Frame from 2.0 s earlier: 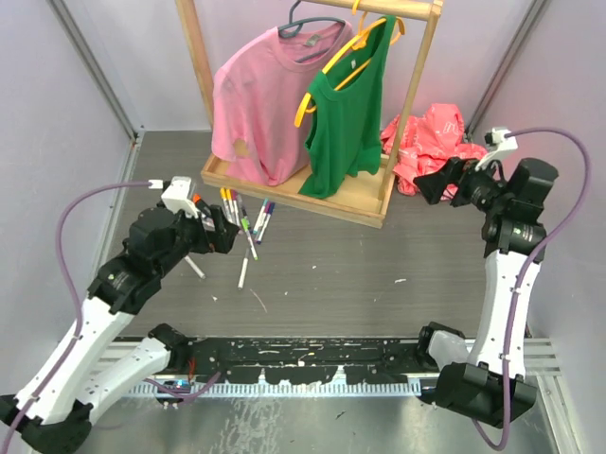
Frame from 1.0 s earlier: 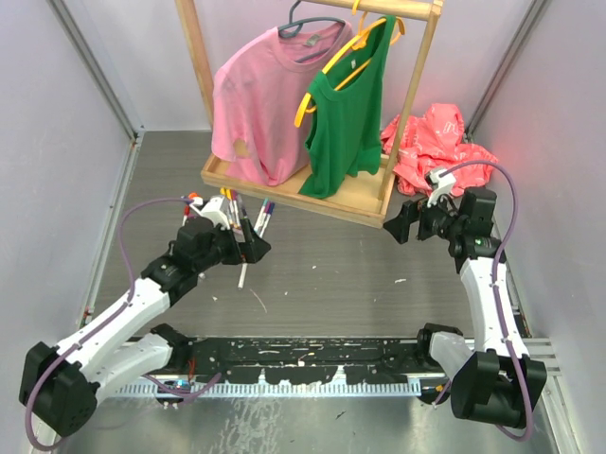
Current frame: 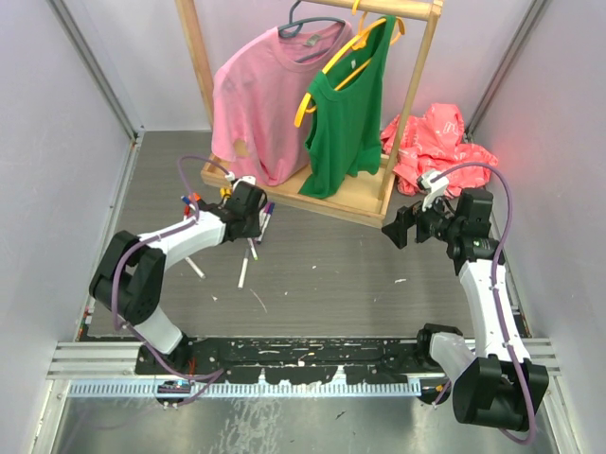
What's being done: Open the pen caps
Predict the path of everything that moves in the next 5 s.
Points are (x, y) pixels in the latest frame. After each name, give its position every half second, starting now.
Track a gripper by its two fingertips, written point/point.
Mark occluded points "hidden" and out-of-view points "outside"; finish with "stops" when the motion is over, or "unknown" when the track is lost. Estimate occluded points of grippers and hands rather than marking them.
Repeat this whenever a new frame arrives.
white pen with lime green tip: (251, 243) (251, 243) (251, 243) (250, 241) (253, 239) (280, 239) (306, 239) (328, 236) (335, 237) (336, 235) (344, 231)
lime green pen cap: hidden hidden hidden hidden hidden hidden (305, 209) (324, 205) (329, 207) stops
robot's left gripper: (248, 231)/(255, 230) (246, 234)/(254, 233) (246, 237)/(252, 237) (247, 237)/(251, 237) (248, 228)/(251, 227) (275, 228)/(277, 228) (304, 228)/(305, 229) (327, 225)/(329, 225) (333, 227)/(335, 228) (322, 225)/(336, 227) (303, 213)/(327, 212)
robot's right gripper: (383, 228)/(408, 212) (383, 228)/(407, 213) (383, 228)/(407, 213) (383, 228)/(407, 213) (381, 229)/(405, 213) (362, 237)/(376, 221) (340, 242)/(345, 224) (330, 251)/(334, 234) (327, 245)/(330, 239) (329, 241)/(330, 239) (340, 238)/(342, 236)

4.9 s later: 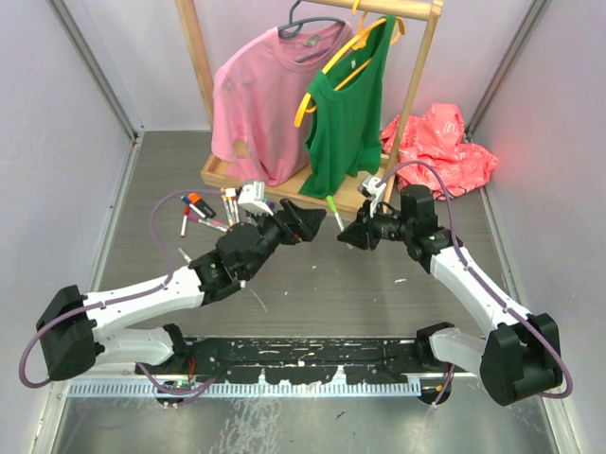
white pen with lime green tip: (344, 231) (346, 233) (346, 235) (346, 236) (347, 238) (349, 239) (350, 240) (350, 242) (357, 246) (368, 250) (371, 252)
lime green pen cap: (331, 203) (332, 208) hidden (332, 213) (333, 213) (335, 214) (332, 213) (284, 197) (259, 188) hidden hidden
robot's left gripper: (301, 212)/(325, 211) (319, 217)/(340, 214) (324, 214)/(338, 211) (337, 213)/(338, 212) (340, 214)/(342, 214) (345, 216)/(346, 216) (341, 211)/(342, 211) (273, 160)/(274, 159) (277, 210)/(279, 210) (286, 230)/(288, 230) (286, 234)/(289, 233)
robot's right gripper: (338, 236)/(340, 234) (342, 240)/(344, 237) (343, 242)/(345, 239) (343, 243)/(345, 241) (338, 247)/(342, 240) (338, 244)/(342, 238) (339, 238)/(340, 236) (335, 252)/(336, 250) (351, 249)/(353, 247) (364, 251)/(367, 249) (367, 256)/(370, 254)

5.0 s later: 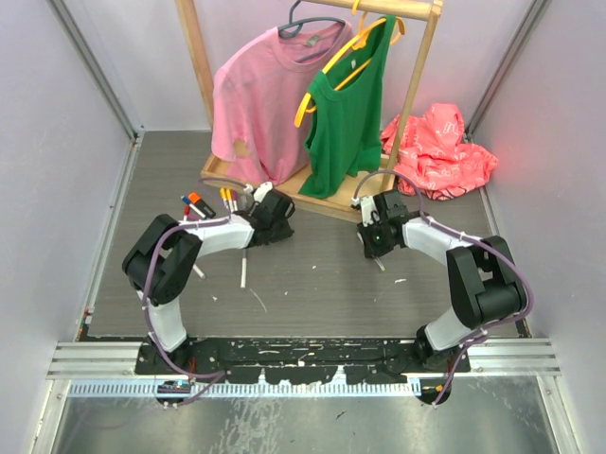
white pen with grey tip: (243, 271) (243, 271) (243, 271) (243, 271) (243, 271) (243, 271) (243, 271) (250, 266) (275, 254) (311, 243) (328, 242)
grey pen cap: (244, 253) (244, 253) (244, 253) (244, 253) hidden hidden hidden hidden (276, 230) (308, 218) (326, 218)
robot's left gripper: (286, 233)/(289, 232) (287, 231)/(293, 229) (287, 232)/(295, 229) (275, 237)/(286, 236) (235, 252)/(259, 251) (231, 263)/(247, 264) (239, 268)/(246, 268) (245, 265)/(246, 265) (273, 247)/(274, 247) (309, 235)/(310, 235) (329, 235)/(330, 236)
robot's right gripper: (367, 255)/(370, 254) (366, 254)/(371, 251) (366, 254)/(372, 251) (364, 254)/(372, 250) (358, 252)/(367, 245) (357, 249)/(366, 240) (356, 251)/(364, 242) (353, 252)/(362, 242) (340, 245)/(345, 235) (334, 253)/(336, 234) (327, 260)/(327, 242)

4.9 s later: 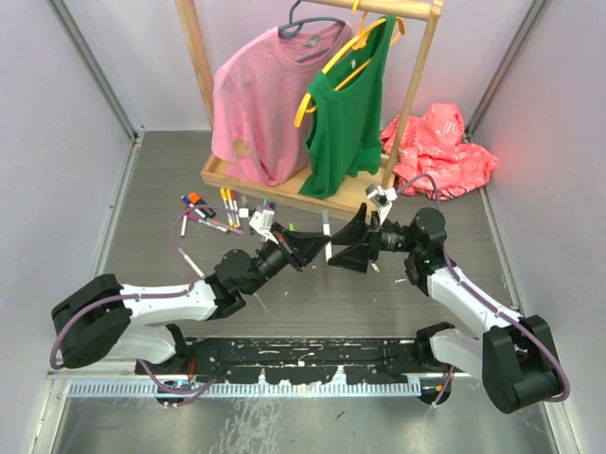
white pen with grey tip: (328, 242) (333, 244) (333, 247) (333, 250) (334, 253) (334, 253) (334, 253) (332, 249) (332, 251) (370, 233) (383, 247)
grey pen cap: (326, 218) (331, 220) (329, 224) (328, 228) (328, 231) (328, 231) (328, 230) (325, 223) hidden hidden hidden
robot's left gripper: (327, 235)/(328, 236) (333, 238)/(334, 239) (316, 225)/(329, 233) (321, 218)/(328, 224) (332, 228)/(335, 230) (334, 229)/(334, 229) (333, 228)/(334, 229) (333, 226)/(334, 227) (281, 157)/(282, 157) (269, 199)/(269, 199) (284, 236)/(285, 235)
robot's right gripper: (328, 259)/(328, 240) (326, 251)/(326, 248) (326, 251)/(326, 248) (328, 260)/(327, 257) (329, 263)/(328, 259) (329, 264)/(328, 259) (328, 261)/(326, 250) (327, 251)/(327, 249) (325, 250)/(325, 248) (360, 230)/(363, 227) (381, 248)/(384, 246)

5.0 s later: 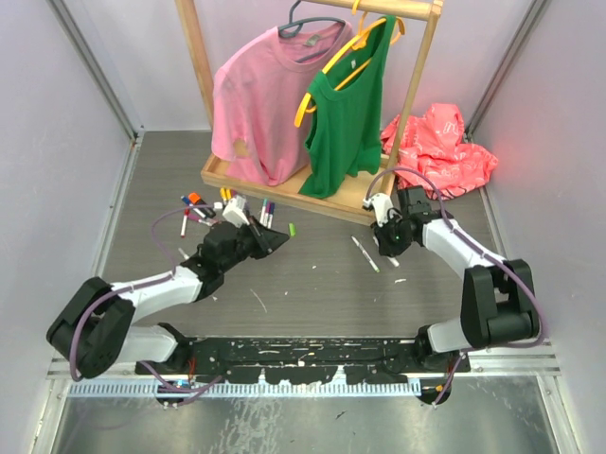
robot's left gripper: (284, 236)/(285, 236) (291, 239)/(292, 239) (297, 237)/(298, 236) (299, 231)/(301, 231) (298, 233)/(303, 231) (299, 233)/(305, 231) (298, 231)/(306, 229) (272, 239)/(292, 243) (265, 226)/(283, 231) (268, 224)/(278, 227) (266, 229)/(274, 232)

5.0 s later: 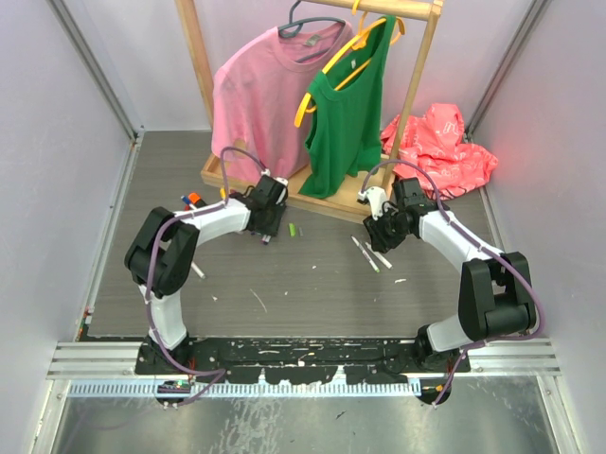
white pen with blue cap: (271, 223) (274, 225) (276, 226) (277, 225) (277, 225) (276, 225) (280, 229) (297, 237) (315, 241) (332, 242) (337, 241)
robot's left gripper: (266, 230)/(274, 232) (265, 229)/(275, 232) (271, 223)/(277, 225) (272, 233)/(277, 235) (273, 232)/(278, 233) (274, 234)/(275, 234) (273, 236)/(274, 236) (295, 247)/(296, 247) (317, 251)/(318, 251) (334, 253)/(335, 253) (338, 251)/(339, 252)
robot's right gripper: (373, 249)/(380, 243) (373, 249)/(379, 243) (373, 249)/(379, 243) (373, 249)/(379, 243) (373, 249)/(379, 243) (371, 251)/(378, 245) (365, 247)/(371, 240) (337, 228)/(345, 212) (336, 246)/(340, 228) (333, 243)/(337, 230) (331, 242)/(332, 238)

